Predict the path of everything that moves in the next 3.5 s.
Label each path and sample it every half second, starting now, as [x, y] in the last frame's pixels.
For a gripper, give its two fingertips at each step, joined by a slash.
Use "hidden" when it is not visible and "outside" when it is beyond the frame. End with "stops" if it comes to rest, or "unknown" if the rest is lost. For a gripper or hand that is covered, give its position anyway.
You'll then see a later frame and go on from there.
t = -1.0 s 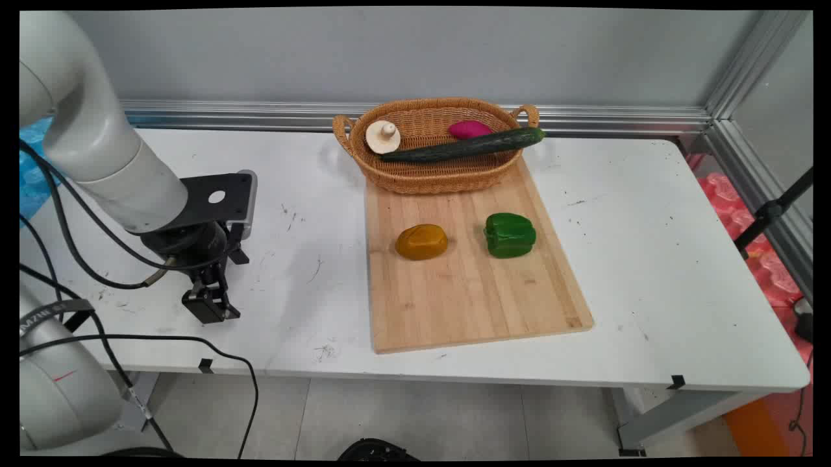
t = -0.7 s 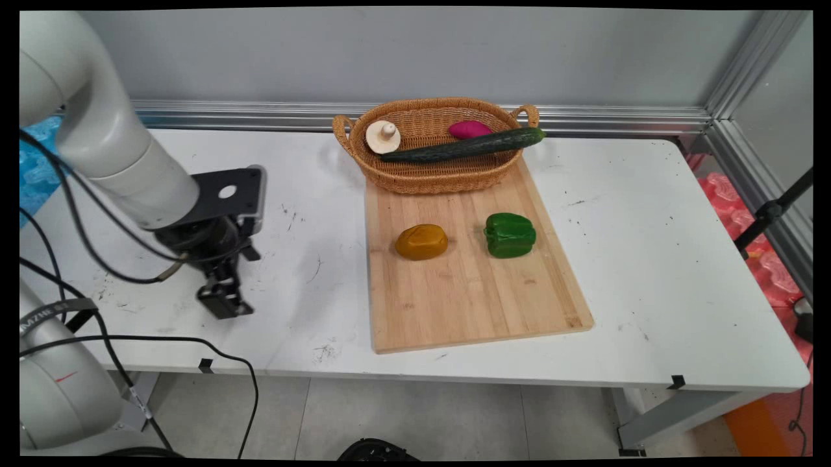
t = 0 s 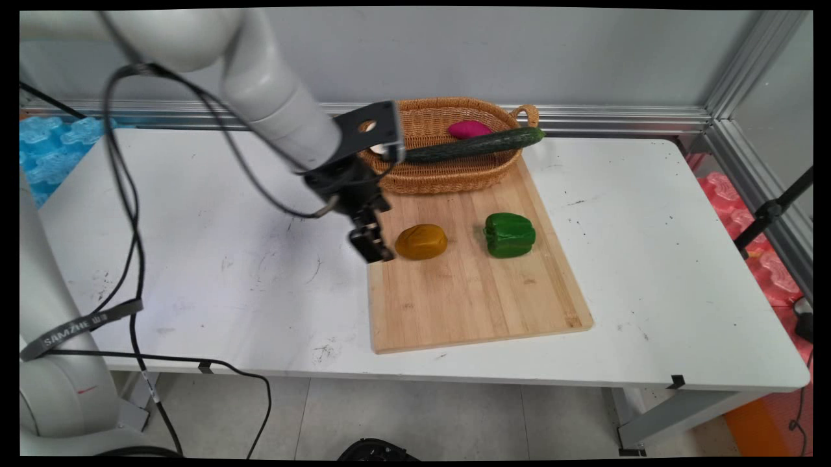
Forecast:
yellow-brown potato: [421, 241] [421, 241] [421, 241] [421, 241] [433, 224] [452, 197] [460, 156] [466, 111]
robot gripper: [388, 257]/[386, 208] [426, 242]/[420, 195] [431, 250]/[427, 205] [426, 256]/[421, 221] [437, 240]/[431, 209] [455, 212]/[448, 183] [463, 170]/[456, 143] [468, 125]/[462, 100]

